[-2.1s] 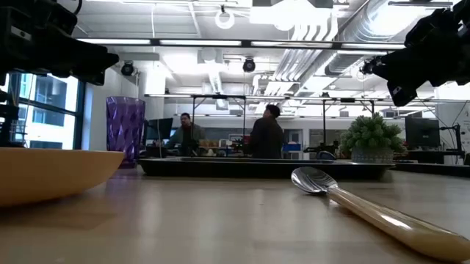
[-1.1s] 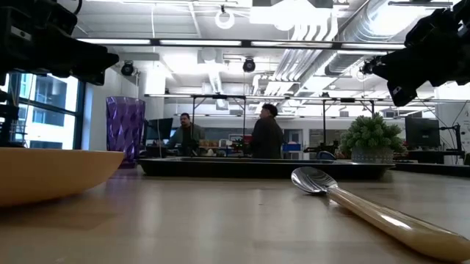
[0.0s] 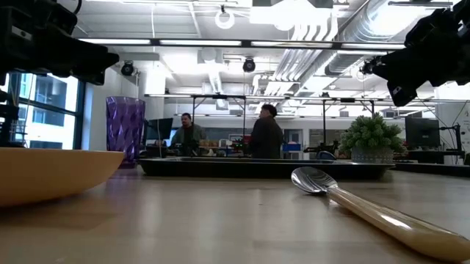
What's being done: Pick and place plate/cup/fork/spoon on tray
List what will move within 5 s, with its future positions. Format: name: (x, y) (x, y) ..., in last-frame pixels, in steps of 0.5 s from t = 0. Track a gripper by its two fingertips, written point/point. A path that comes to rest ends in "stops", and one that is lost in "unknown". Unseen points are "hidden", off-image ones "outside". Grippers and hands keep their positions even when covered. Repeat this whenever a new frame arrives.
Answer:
robot's left gripper: (118, 59)/(108, 54) (120, 61)/(111, 56) (127, 70)/(123, 58) (130, 46)/(127, 33) (131, 47)/(128, 34) (129, 22)/(128, 10) (146, 15)/(148, 6) (153, 23)/(157, 17) (146, 73)/(151, 69) (136, 81)/(142, 77) (132, 91)/(138, 88)
robot's right gripper: (381, 62)/(374, 70) (381, 62)/(374, 70) (380, 62)/(373, 70) (379, 57)/(373, 68) (367, 62)/(365, 72) (362, 67)/(361, 76) (361, 68)/(360, 78) (360, 61)/(359, 71) (360, 52)/(358, 62) stops

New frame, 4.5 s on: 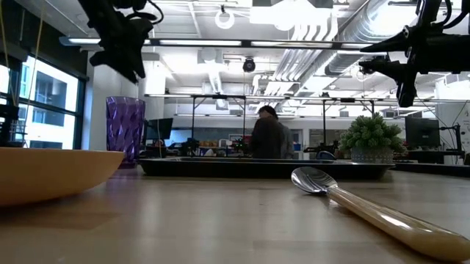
purple faceted cup: (125, 132) (125, 132) (125, 132) (127, 130) (134, 124) (140, 118) (156, 119) (174, 121) (192, 123) (196, 127) (195, 132)
robot's left gripper: (136, 81)/(142, 77) (132, 91)/(138, 88) (132, 100)/(139, 98) (132, 108)/(138, 107) (134, 108)/(135, 108) (143, 95)/(143, 95) (166, 69)/(166, 69) (190, 72)/(190, 72) (198, 97)/(198, 97) (199, 108)/(199, 108) (199, 108)/(199, 108)

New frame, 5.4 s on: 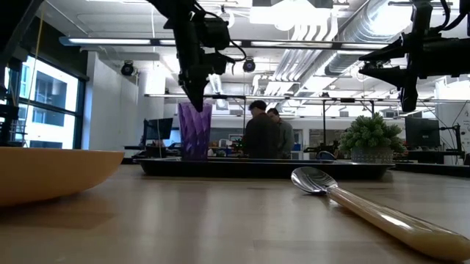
robot's left gripper: (199, 111)/(199, 111) (198, 111)/(199, 111) (198, 110)/(199, 111) (197, 111)/(198, 111) (198, 106)/(200, 106) (198, 73)/(200, 72) (184, 47)/(187, 44) (171, 43)/(174, 39) (165, 39)/(167, 34) (165, 31)/(167, 26) (165, 32)/(167, 26)
robot's right gripper: (359, 60)/(358, 70) (359, 60)/(358, 69) (359, 60)/(358, 69) (359, 59)/(358, 68) (359, 59)/(358, 68) (360, 53)/(358, 62) (367, 17)/(364, 28) outside/(353, 10) outside/(349, 1) outside/(394, 9) outside

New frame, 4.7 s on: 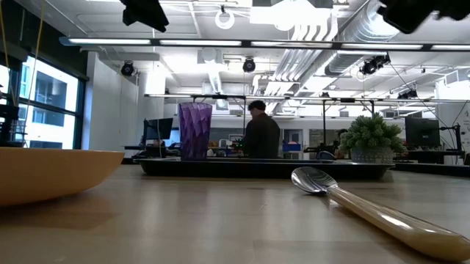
fork with wooden handle: hidden hidden hidden hidden hidden hidden hidden hidden (436, 96) (378, 85) (350, 86)
robot's right gripper: outside/(452, 9) outside outside outside outside outside outside outside (397, 93)/(397, 93) (329, 87)/(329, 87) (335, 74)/(335, 74)

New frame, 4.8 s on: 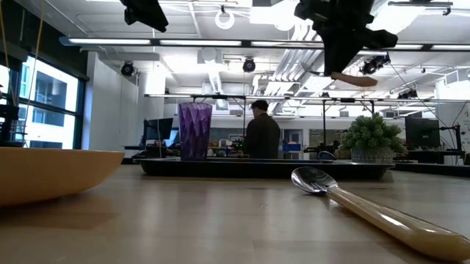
fork with wooden handle: (343, 78) (359, 97) (361, 122) (348, 139) (343, 137) (345, 155) (342, 160) (343, 162) (343, 163) (342, 165) (342, 166)
robot's right gripper: (329, 77)/(329, 77) (348, 91)/(348, 91) (349, 123)/(349, 123) (336, 139)/(336, 139) (336, 136)/(336, 136) (337, 156)/(338, 156) (336, 160)/(336, 160) (336, 161)/(337, 161) (336, 166)/(337, 166) stops

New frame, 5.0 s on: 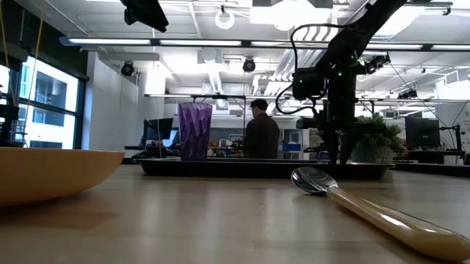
orange plate: (37, 176) (37, 176) (37, 176) (37, 176) (37, 176) (37, 176) (37, 176) (37, 176) (37, 176) (32, 167) (25, 165)
robot's left gripper: (165, 31)/(167, 27) (165, 31)/(167, 27) (164, 32)/(167, 27) (143, 40)/(144, 34) (130, 57)/(127, 51) (109, 88)/(101, 83) (87, 94)/(75, 87) (82, 105)/(69, 98) (87, 134)/(73, 129) (85, 158)/(71, 156) (87, 162)/(73, 160)
robot's right gripper: (334, 166)/(340, 166) (334, 152)/(340, 152) (323, 117)/(329, 119) (321, 106)/(327, 108) (282, 56)/(288, 62) (286, 17)/(290, 23) stops

